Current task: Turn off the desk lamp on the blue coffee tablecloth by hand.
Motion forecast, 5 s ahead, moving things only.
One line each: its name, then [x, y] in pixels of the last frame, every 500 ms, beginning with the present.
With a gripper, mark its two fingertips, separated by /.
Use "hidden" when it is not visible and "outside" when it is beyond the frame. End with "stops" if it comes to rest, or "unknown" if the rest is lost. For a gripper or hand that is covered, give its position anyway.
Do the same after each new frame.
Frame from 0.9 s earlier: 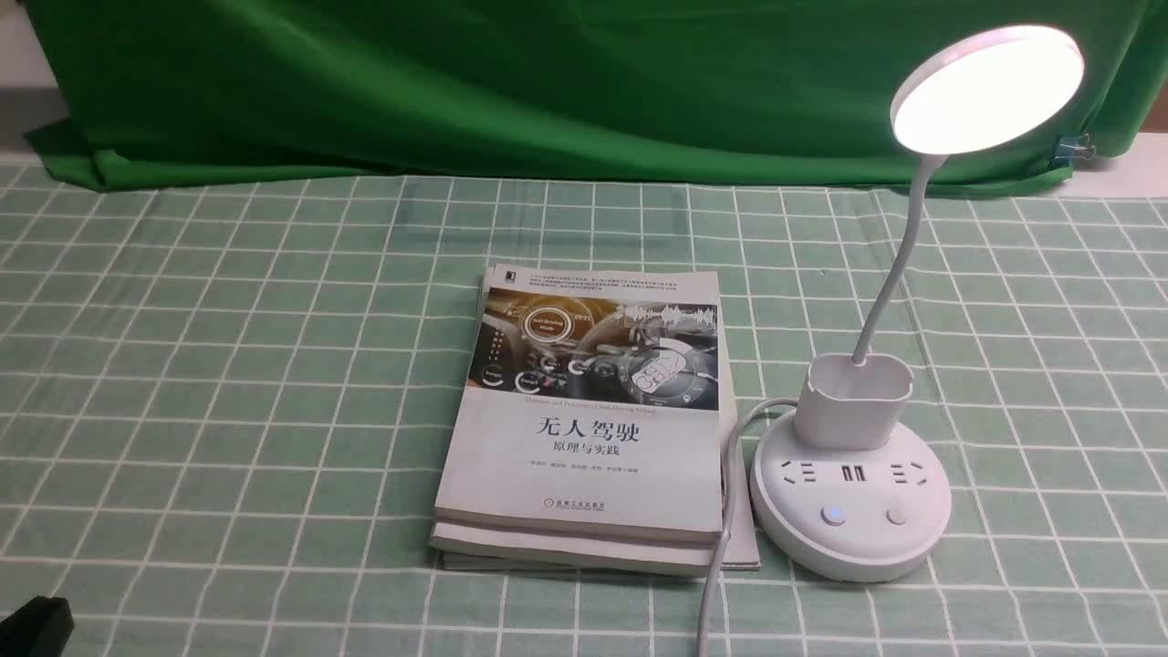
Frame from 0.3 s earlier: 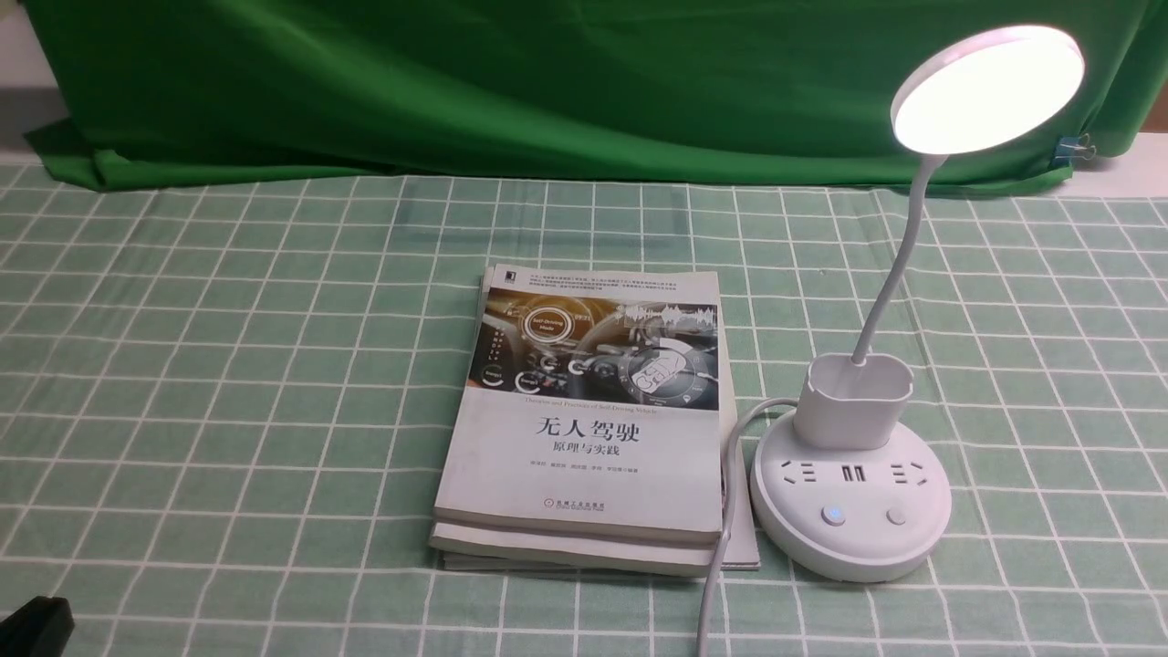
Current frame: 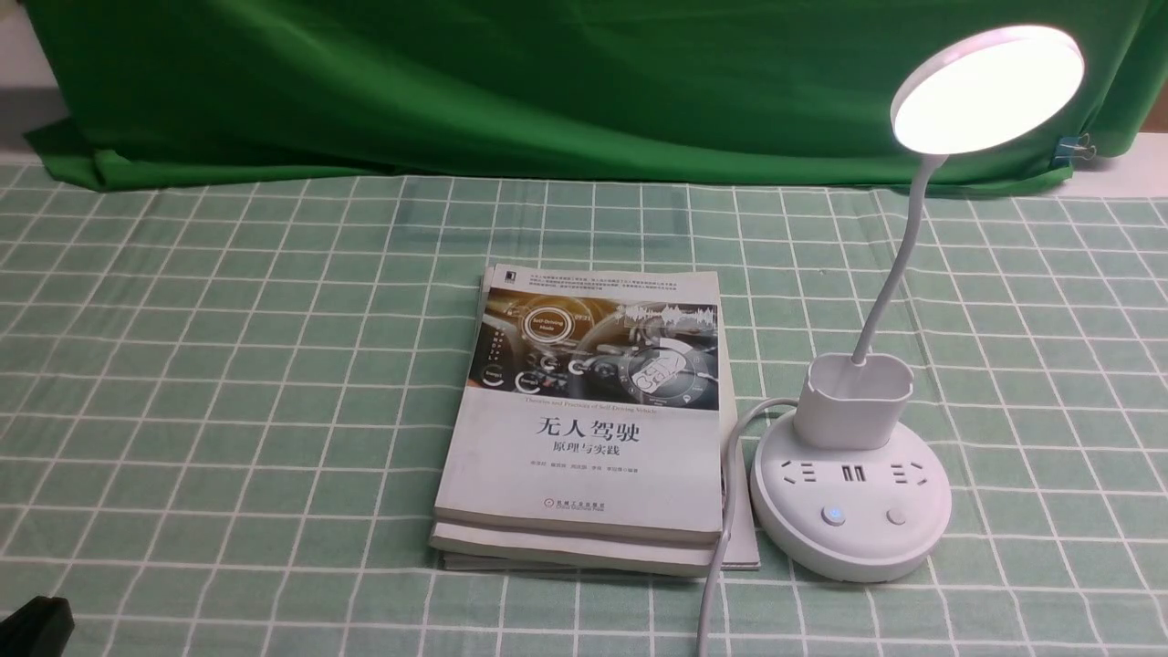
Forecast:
right black gripper: outside outside outside outside [916, 542]/[908, 524] [896, 531]/[889, 516] [885, 516]/[877, 502] [888, 494]/[880, 480] [897, 484]/[889, 471] [906, 485]/[899, 472] [944, 509]/[936, 496]

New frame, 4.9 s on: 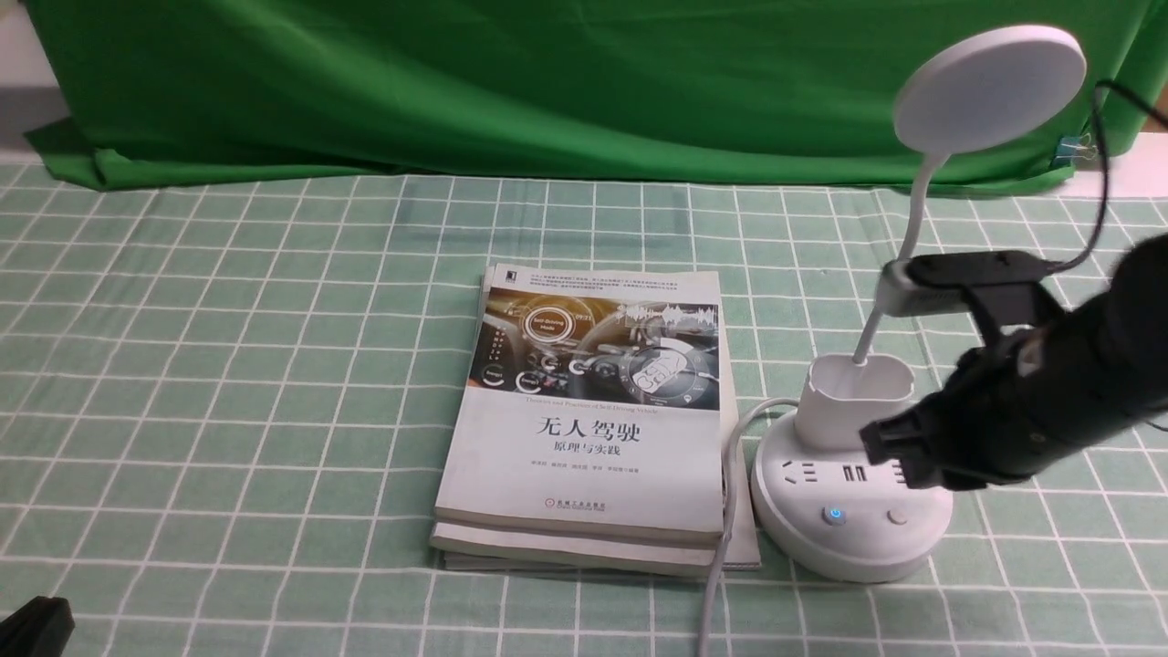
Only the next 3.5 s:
right black gripper: [914, 485]/[907, 473] [1060, 606]/[1052, 588] outside outside outside outside outside outside

